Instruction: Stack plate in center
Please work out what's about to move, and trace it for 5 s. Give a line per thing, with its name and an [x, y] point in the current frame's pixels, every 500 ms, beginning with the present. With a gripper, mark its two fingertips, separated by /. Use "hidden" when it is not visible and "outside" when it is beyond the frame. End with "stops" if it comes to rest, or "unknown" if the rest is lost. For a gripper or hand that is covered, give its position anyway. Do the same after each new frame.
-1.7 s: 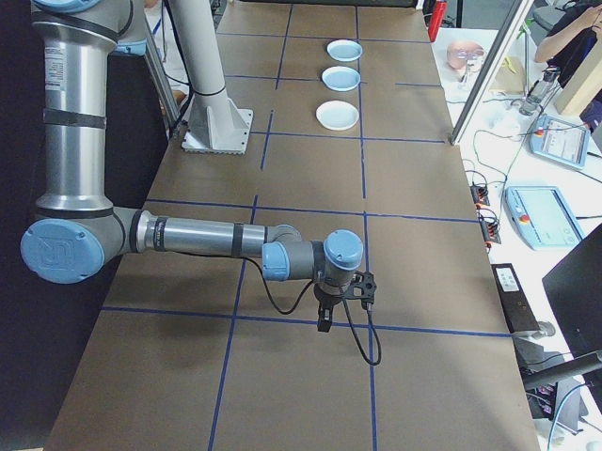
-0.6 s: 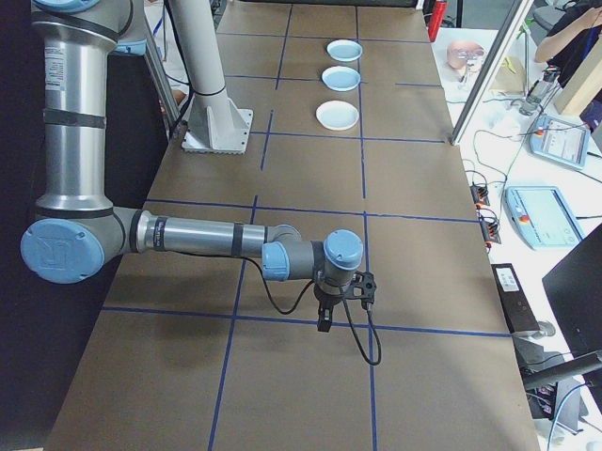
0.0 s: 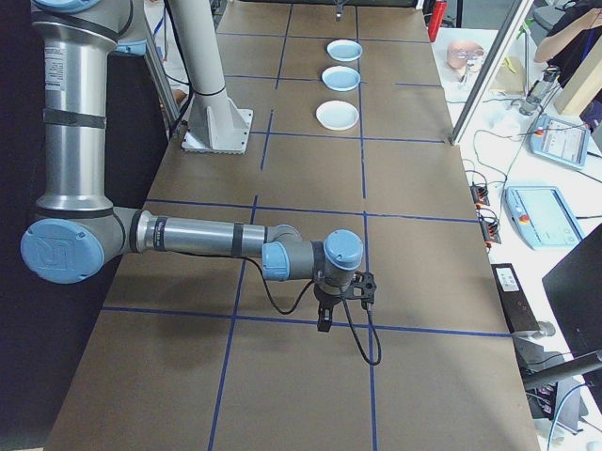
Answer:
light blue plate: [344, 50] [344, 50] [344, 50] [344, 50] [345, 49] [346, 48] [346, 46] [345, 46] [344, 55] [344, 63] [344, 67]
right gripper: [339, 21]/[339, 17] [341, 29]/[341, 25] [343, 37]/[343, 34] [344, 44]/[344, 40] [345, 42]/[345, 40] [346, 41]/[346, 39] [346, 39]/[346, 37] [346, 40]/[346, 38] [345, 48]/[345, 46] [344, 56]/[344, 54] [344, 61]/[344, 59]

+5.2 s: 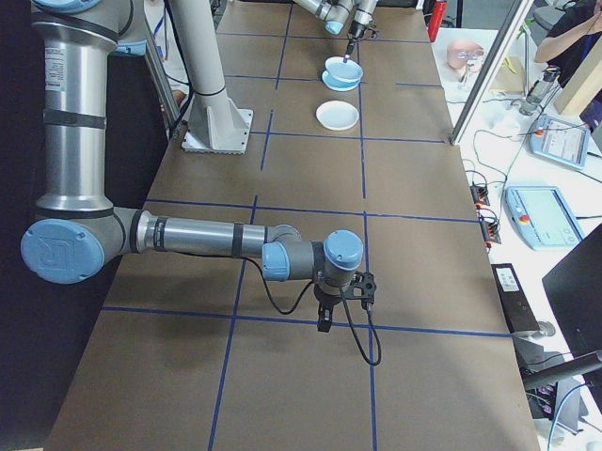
right gripper: [344, 62]/[344, 60] [345, 63]/[345, 60] [345, 64]/[345, 61] [348, 63]/[348, 60] [355, 61]/[354, 58] [351, 70]/[351, 67] [344, 83]/[344, 78] [340, 94]/[340, 89] [338, 104]/[338, 99] [337, 106]/[337, 103] [340, 100]/[340, 97]

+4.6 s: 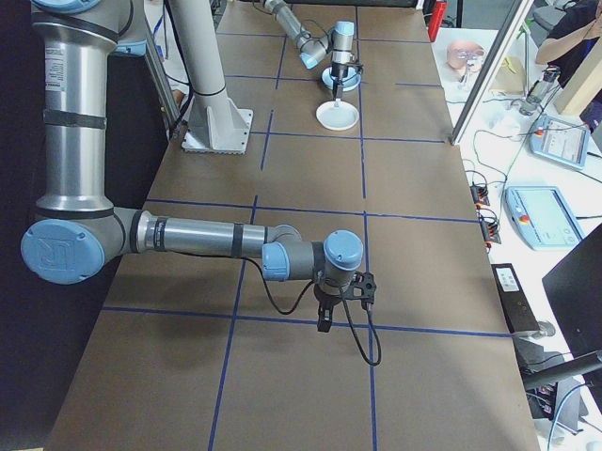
white plate: [337, 115] [343, 106] [349, 97] [351, 89] [350, 82] [348, 75] [347, 71] [346, 71] [344, 73] [342, 75] [341, 77]
right gripper: [337, 106]/[337, 103] [341, 98]/[341, 95] [346, 89]/[346, 86] [347, 81]/[347, 78] [346, 73]/[346, 70] [345, 66]/[345, 63] [344, 61]/[344, 58] [343, 62]/[343, 59] [344, 58]/[344, 55] [345, 52]/[345, 48] [347, 46]/[347, 42]

